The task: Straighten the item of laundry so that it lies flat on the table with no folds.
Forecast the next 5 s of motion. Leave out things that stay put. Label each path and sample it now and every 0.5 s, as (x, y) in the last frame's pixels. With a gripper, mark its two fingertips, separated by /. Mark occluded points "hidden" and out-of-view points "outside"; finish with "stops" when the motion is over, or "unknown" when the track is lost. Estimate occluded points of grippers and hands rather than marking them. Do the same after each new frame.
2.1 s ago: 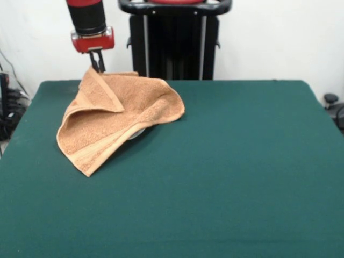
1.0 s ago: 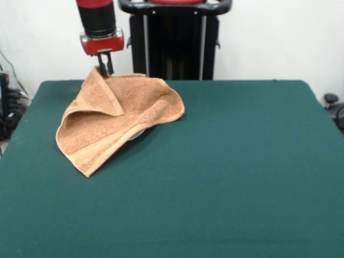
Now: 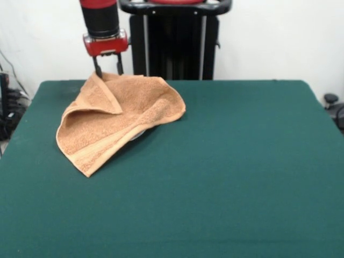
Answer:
gripper: (121, 74)/(106, 76) (130, 76)/(115, 79) (133, 76)/(118, 79) (134, 76)/(118, 79) (131, 79)/(115, 81) (126, 77)/(109, 79) (120, 75)/(103, 76) (117, 80)/(100, 81) (116, 90)/(98, 91) (116, 97)/(98, 98) (119, 99)/(100, 100)

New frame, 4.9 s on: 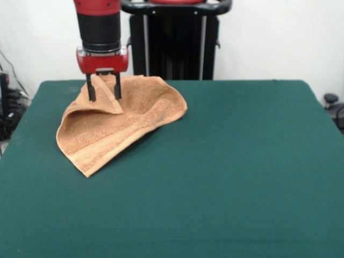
orange towel: (114, 114) (114, 114) (114, 114) (114, 114) (114, 114) (112, 114) (109, 113) (108, 113) (107, 113) (106, 113) (105, 115)
gripper: (118, 98)/(99, 99) (125, 99)/(107, 101) (137, 104)/(120, 106) (141, 112)/(124, 115) (139, 113)/(123, 116) (129, 109)/(112, 111) (105, 97)/(87, 98) (102, 96)/(84, 96) (99, 95)/(81, 95) (77, 89)/(59, 88) (69, 85)/(52, 84)

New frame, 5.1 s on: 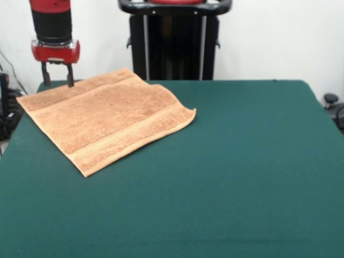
gripper: (70, 86)/(54, 85) (80, 88)/(63, 88) (101, 97)/(83, 97) (121, 102)/(104, 104) (130, 108)/(114, 110) stops

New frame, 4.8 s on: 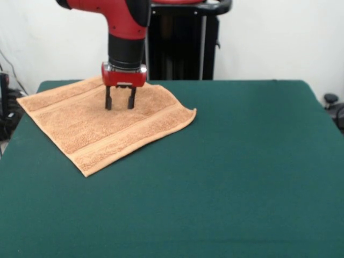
gripper: (129, 109)/(113, 108) (129, 108)/(113, 107) (124, 103)/(107, 102) (120, 99)/(102, 97) (126, 91)/(108, 89) (135, 88)/(117, 87) (145, 89)/(128, 88) (153, 95)/(136, 95) (160, 100)/(144, 101) (164, 90)/(149, 91) (164, 89)/(150, 90)

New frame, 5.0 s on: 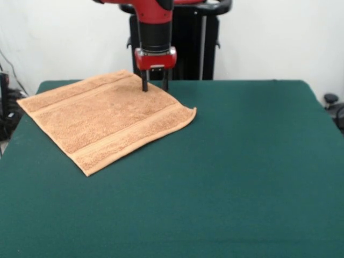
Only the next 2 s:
gripper: (164, 89)/(150, 90) (164, 89)/(149, 90) (161, 85)/(147, 86) (154, 68)/(139, 68) (152, 68)/(137, 68)

